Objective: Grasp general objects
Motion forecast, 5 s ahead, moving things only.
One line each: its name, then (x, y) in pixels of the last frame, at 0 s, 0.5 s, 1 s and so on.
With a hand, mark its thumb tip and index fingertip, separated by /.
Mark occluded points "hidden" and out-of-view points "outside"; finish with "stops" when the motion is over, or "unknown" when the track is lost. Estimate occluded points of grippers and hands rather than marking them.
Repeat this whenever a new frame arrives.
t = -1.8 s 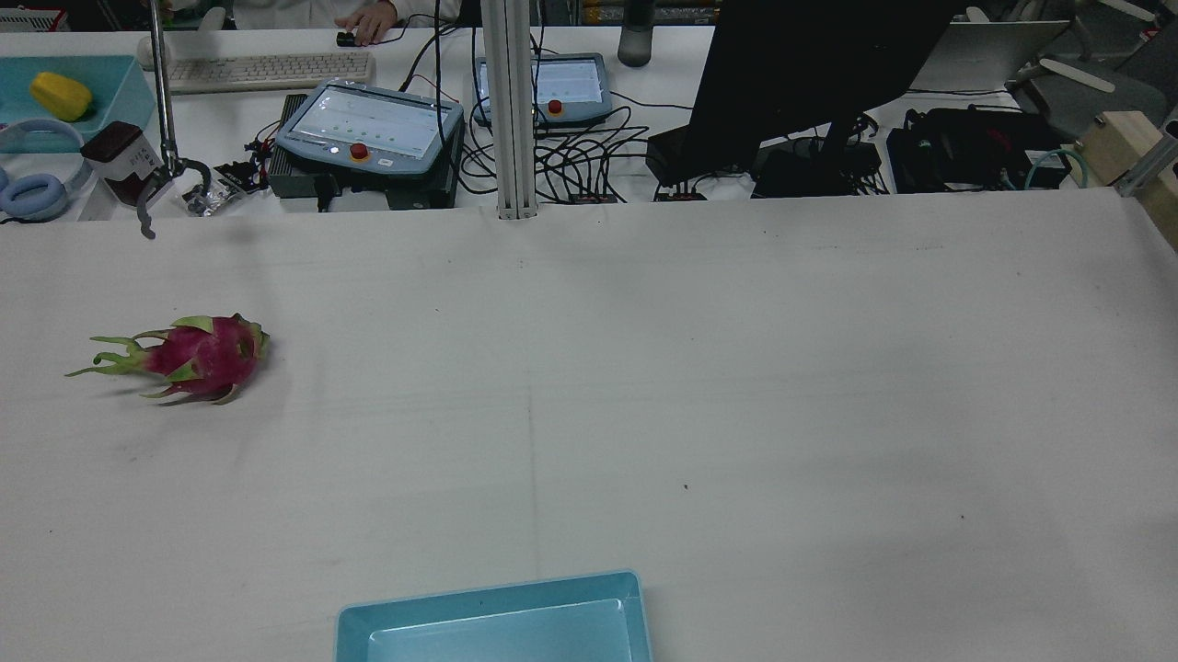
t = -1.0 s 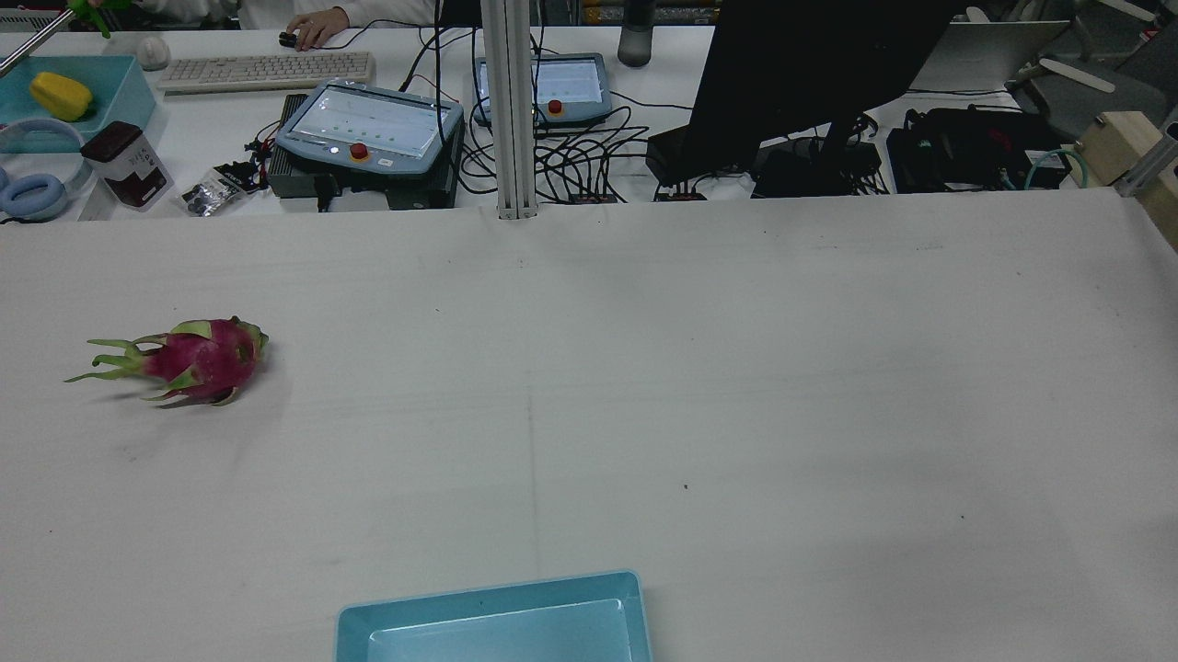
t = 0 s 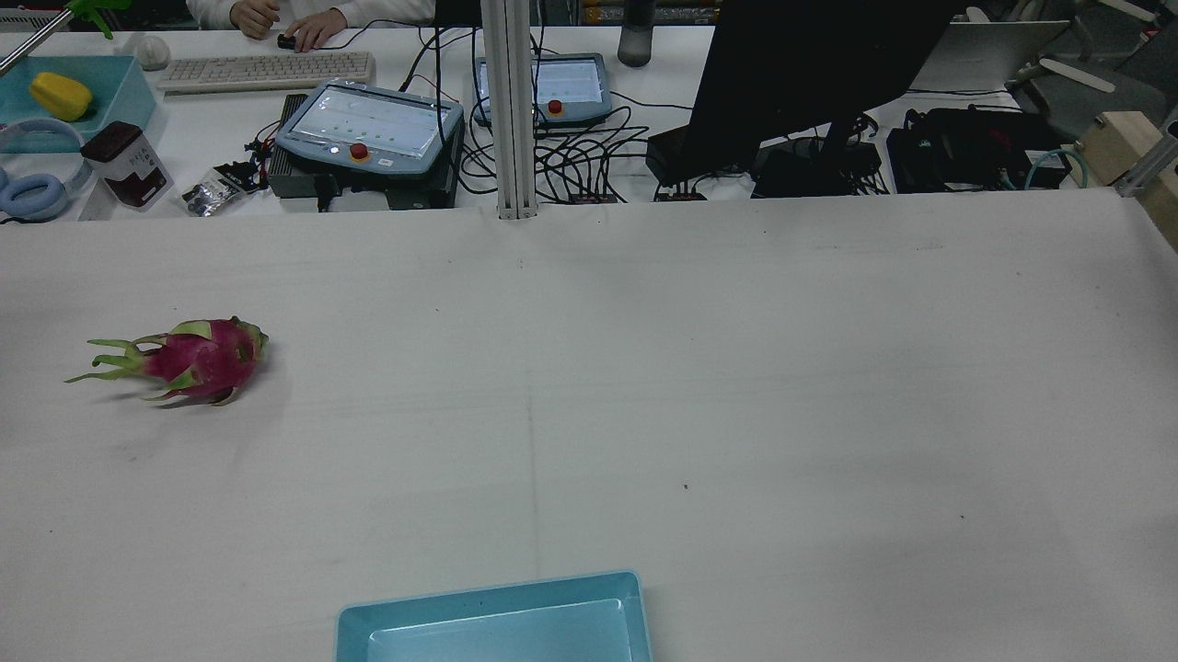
white robot hand: outside outside (0, 412)/(72, 274) (32, 418)/(118, 232) (85, 425)/(153, 237) (133, 432)/(201, 246) (159, 441)/(216, 263) (184, 451)/(229, 280) (202, 451)/(229, 292) (213, 448)/(225, 296) (210, 450)/(214, 303)

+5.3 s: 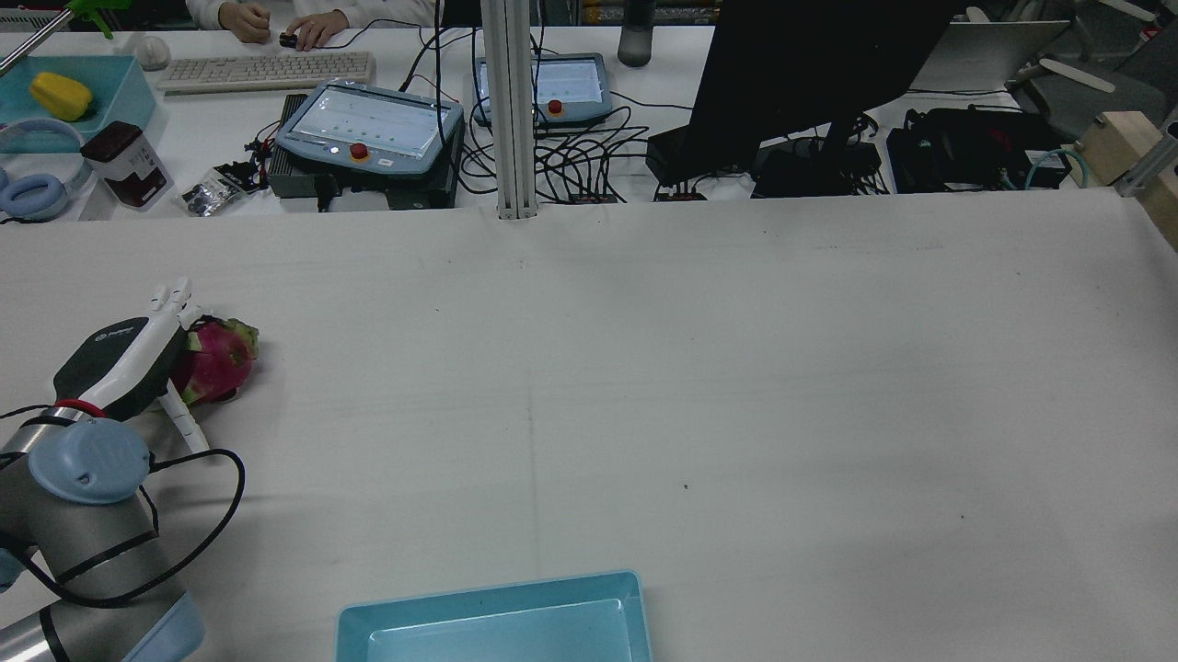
pink dragon fruit: (204, 364) (195, 386) (195, 386) (195, 386) (183, 372) (188, 338) (257, 329) (390, 351) (497, 414) (566, 495) (586, 532)
white robot hand: (204, 454)/(202, 311) (197, 463)/(204, 339) (198, 463)/(204, 340) (193, 460)/(204, 339) (191, 446)/(186, 324) (229, 385)/(190, 276) (300, 371)/(267, 256) (400, 416)/(417, 273) (483, 504)/(539, 337) (533, 602)/(616, 422) (535, 642)/(657, 467)

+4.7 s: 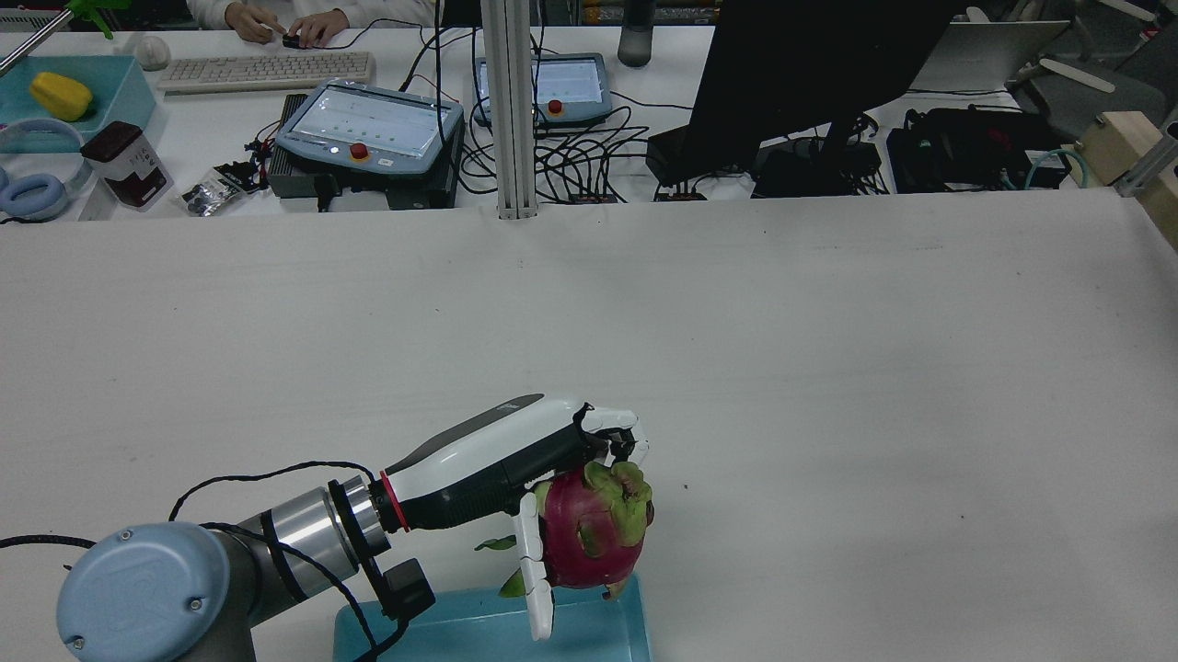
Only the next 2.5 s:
pink dragon fruit: (585, 528) (587, 536) (587, 535) (587, 558) (578, 590) hidden
white robot hand: (543, 638)/(637, 458) (529, 644)/(672, 474) (526, 644)/(681, 468) (531, 659)/(685, 470) (539, 660)/(676, 465) (539, 651)/(666, 465)

